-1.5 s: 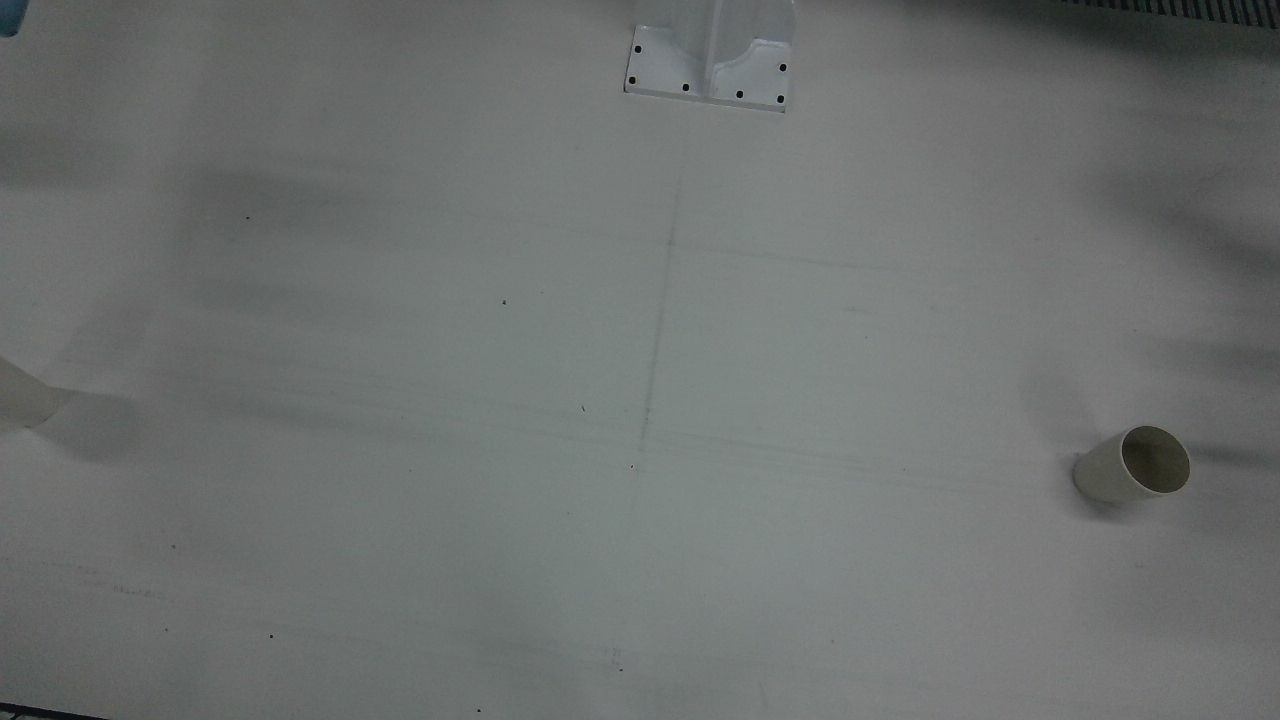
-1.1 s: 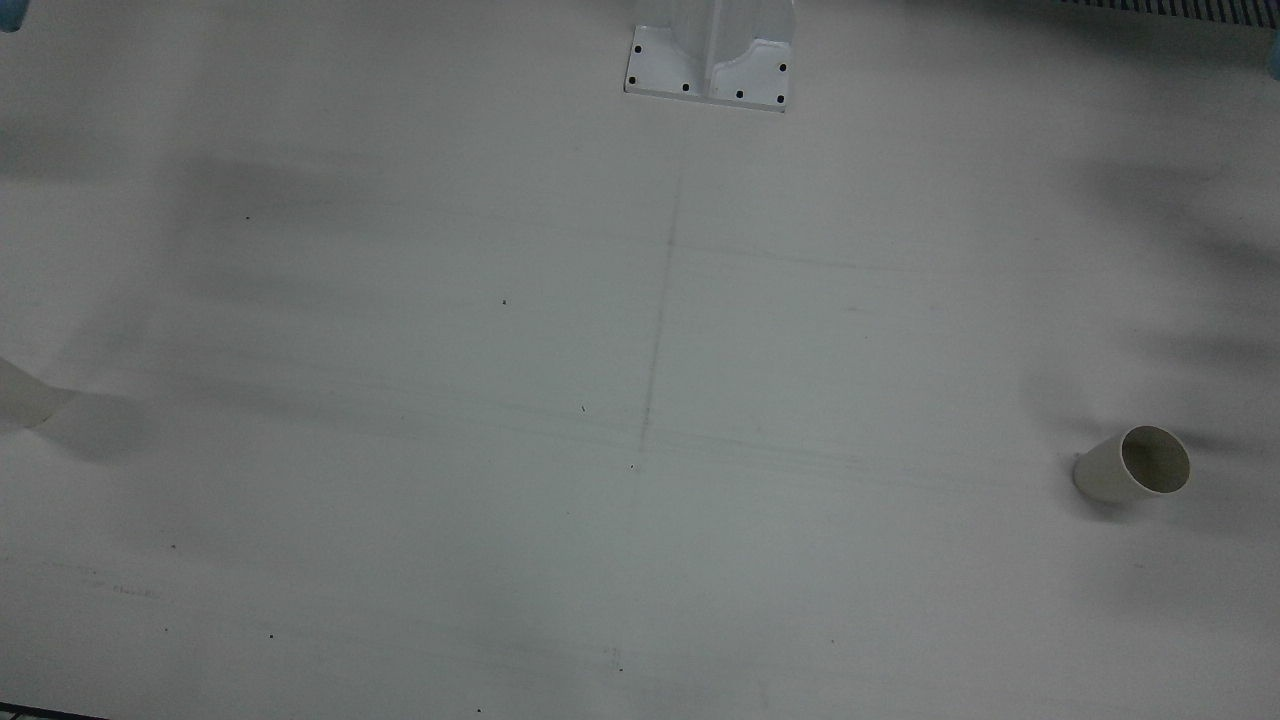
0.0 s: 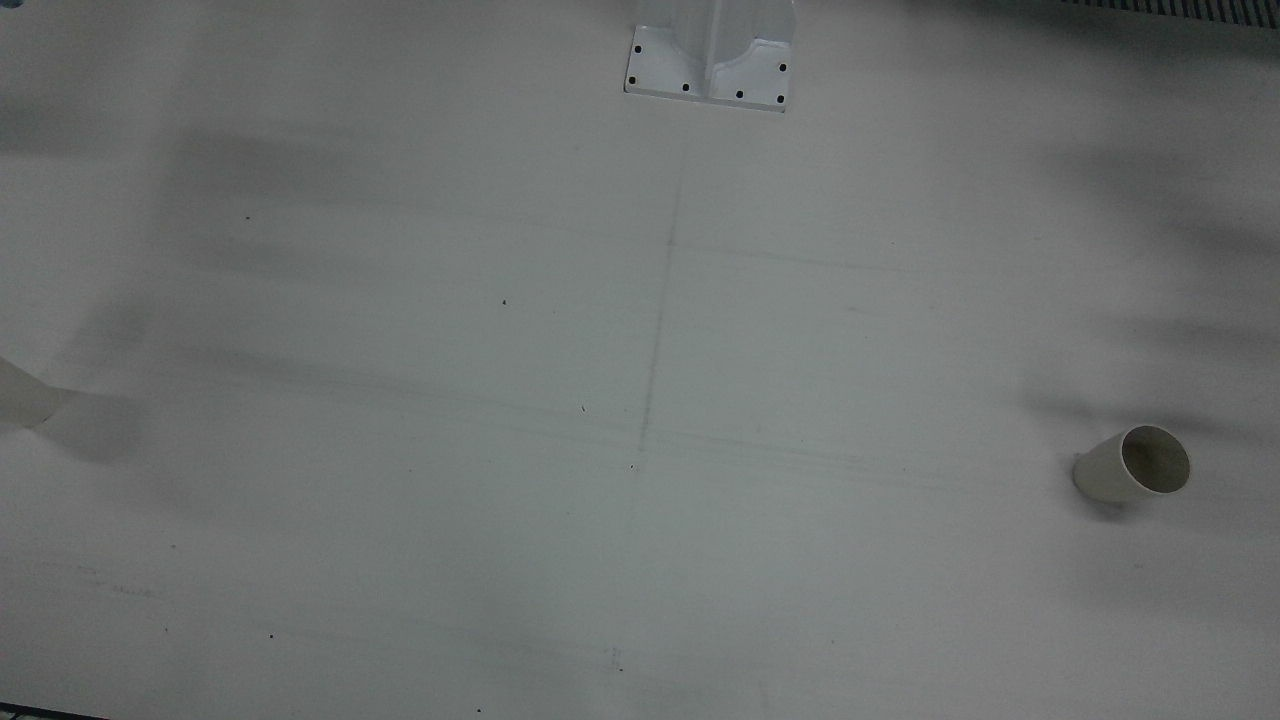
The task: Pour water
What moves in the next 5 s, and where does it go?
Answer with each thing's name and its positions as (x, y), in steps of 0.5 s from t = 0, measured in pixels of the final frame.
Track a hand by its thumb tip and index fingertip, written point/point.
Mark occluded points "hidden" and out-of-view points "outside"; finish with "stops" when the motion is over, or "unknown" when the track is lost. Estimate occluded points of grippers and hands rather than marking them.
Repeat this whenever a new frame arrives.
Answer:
right robot hand: outside outside outside outside (1186, 348)/(1278, 542) (1181, 357)/(1278, 551) (1175, 369)/(1278, 564) (1169, 380)/(1278, 576) (1133, 367)/(1245, 563) (1132, 369)/(1242, 564) (1121, 381)/(1237, 571)

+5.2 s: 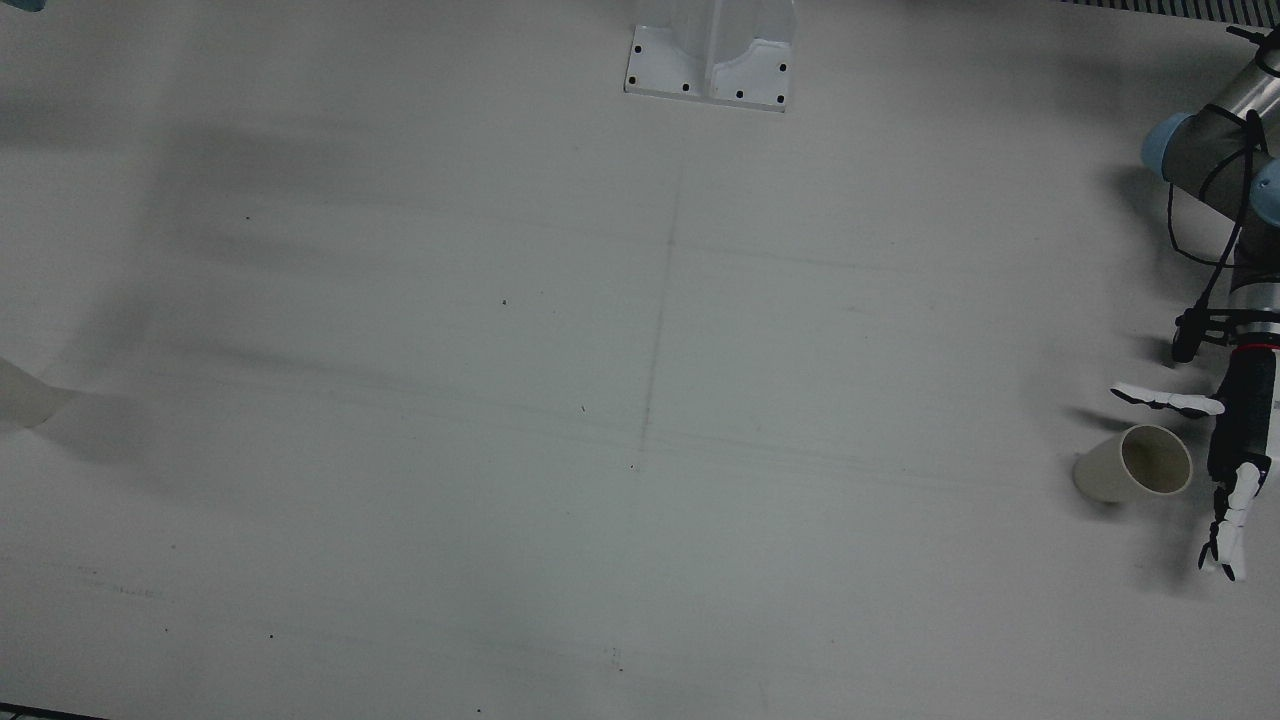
right robot hand: (1114, 388)/(1234, 576) (1105, 391)/(1224, 580) (1096, 394)/(1214, 584) (1086, 396)/(1200, 583) (1075, 398)/(1160, 549) (1064, 400)/(1120, 516) (1056, 407)/(1093, 491) (1057, 424)/(1097, 489) (1055, 432)/(1097, 486) stops

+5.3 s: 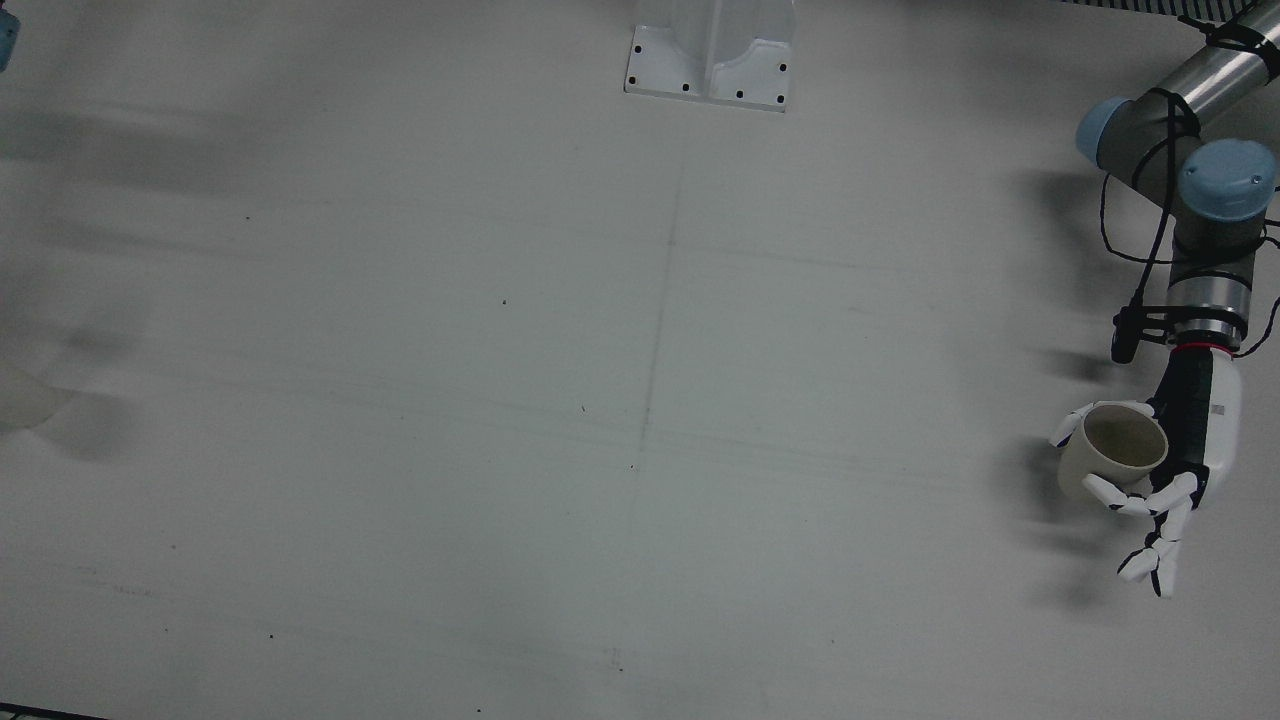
left robot hand: outside outside outside outside outside outside (26, 316)/(0, 458) (36, 321)/(0, 460) (54, 335)/(0, 456) (57, 347)/(5, 439) (40, 353)/(16, 414)

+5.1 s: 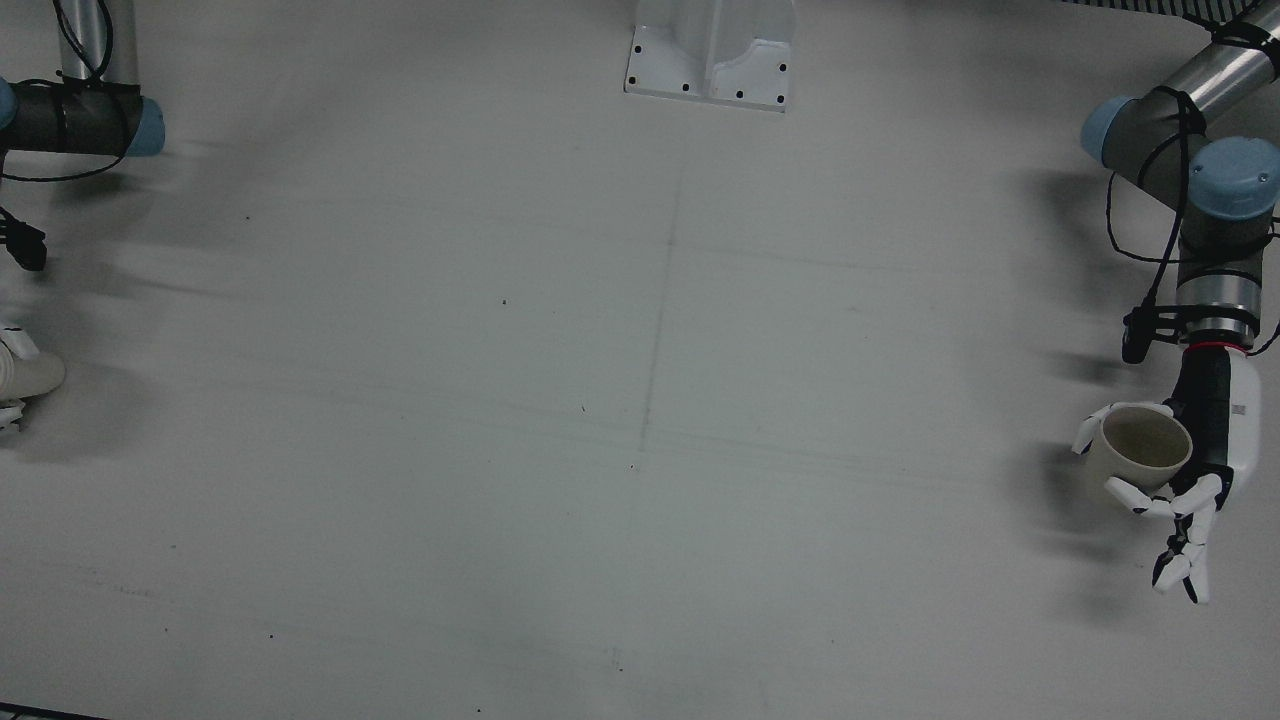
beige paper cup: (1138, 452) (1136, 444) (1090, 433) (1033, 421) (912, 412) (802, 400) (746, 375) (690, 349) (638, 325) (613, 307) (595, 297)
white paper cup: (6, 370) (1, 360) hidden hidden hidden (114, 279) (212, 253) (310, 226) (400, 209) (450, 240) (483, 254)
left robot hand: (36, 354)/(18, 408) (9, 330)/(3, 393) outside outside outside (195, 264)/(138, 336) (274, 229)/(229, 311) (353, 195)/(320, 285) (428, 171)/(403, 269) (481, 202)/(447, 302) (517, 218)/(475, 315)
right robot hand: (1076, 448)/(1108, 482) (1076, 443)/(1106, 475) (1033, 430)/(1056, 462) (981, 415)/(994, 447) (878, 400)/(872, 437) (782, 382)/(762, 423) (727, 359)/(706, 397) (671, 336)/(649, 370) (620, 313)/(598, 345) (597, 297)/(574, 327) (581, 287)/(557, 317)

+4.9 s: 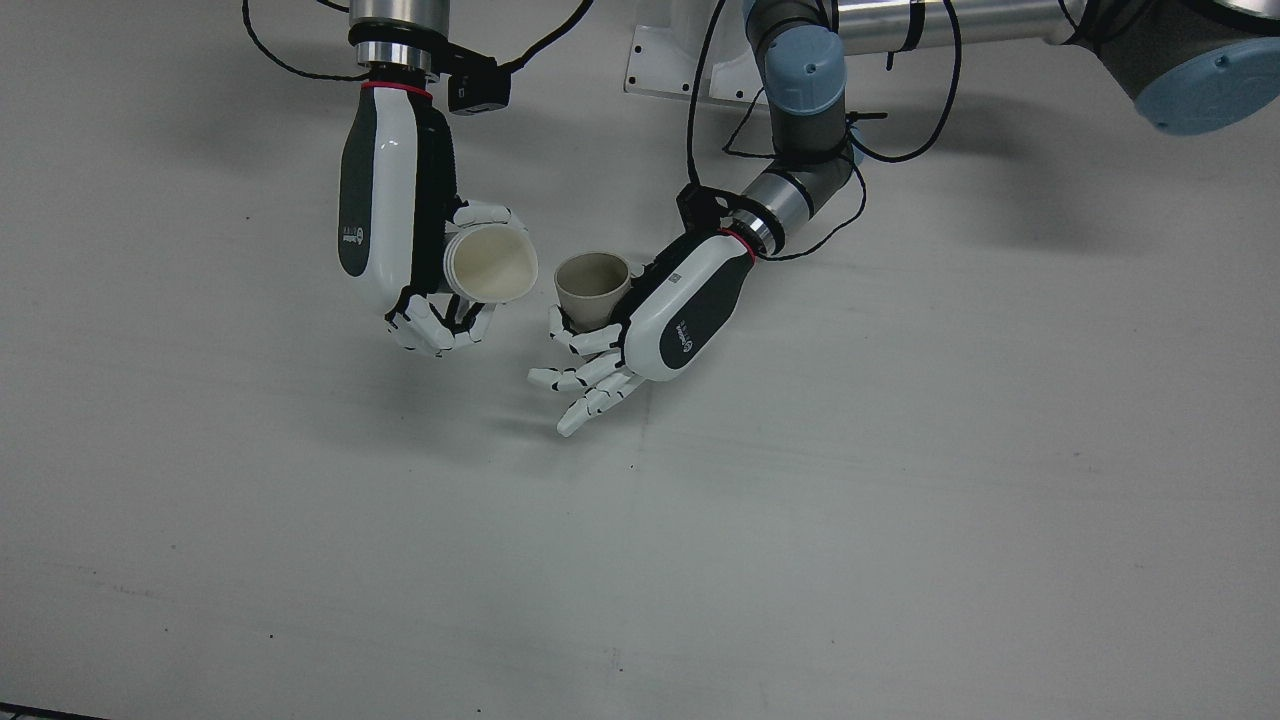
beige paper cup: (594, 294) (601, 307) (662, 335) (723, 362) (784, 389) (876, 423) (968, 457) (1043, 477) (1117, 497) (1156, 507) (1149, 505)
white paper cup: (488, 264) (465, 227) (356, 208) (247, 188) (138, 169) hidden hidden hidden hidden hidden hidden
left robot hand: (520, 226)/(480, 326) (505, 196)/(455, 283) (409, 189)/(353, 270) (314, 183)/(252, 256) (218, 176)/(150, 243) outside outside outside outside outside outside
right robot hand: (580, 284)/(556, 314) (587, 297)/(561, 327) (644, 323)/(620, 357) (702, 349)/(680, 386) (760, 375)/(740, 415) (837, 410)/(831, 450) (914, 445)/(922, 485) (988, 464)/(1000, 504) (1063, 483)/(1077, 523) (1100, 481)/(1116, 531) (1104, 455)/(1124, 545)

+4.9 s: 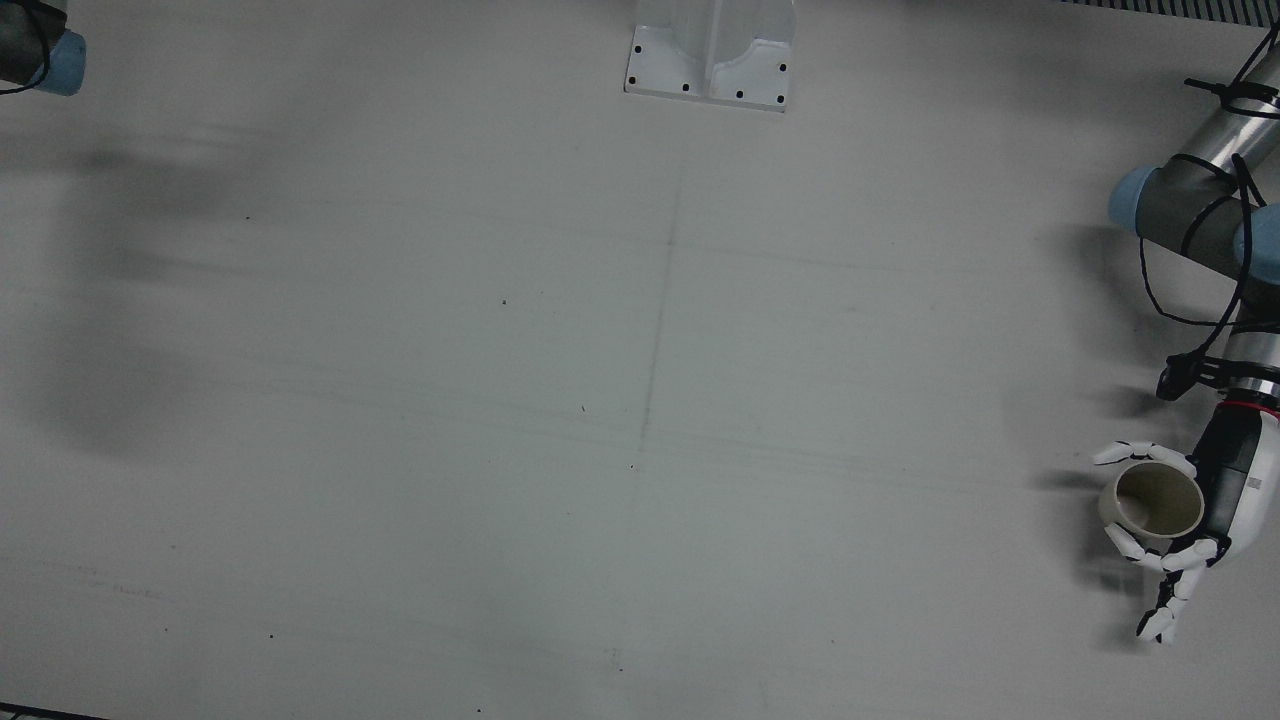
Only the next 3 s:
right robot hand: (1094, 460)/(1110, 526) (1134, 441)/(1164, 600) (1170, 424)/(1212, 666) outside outside outside outside

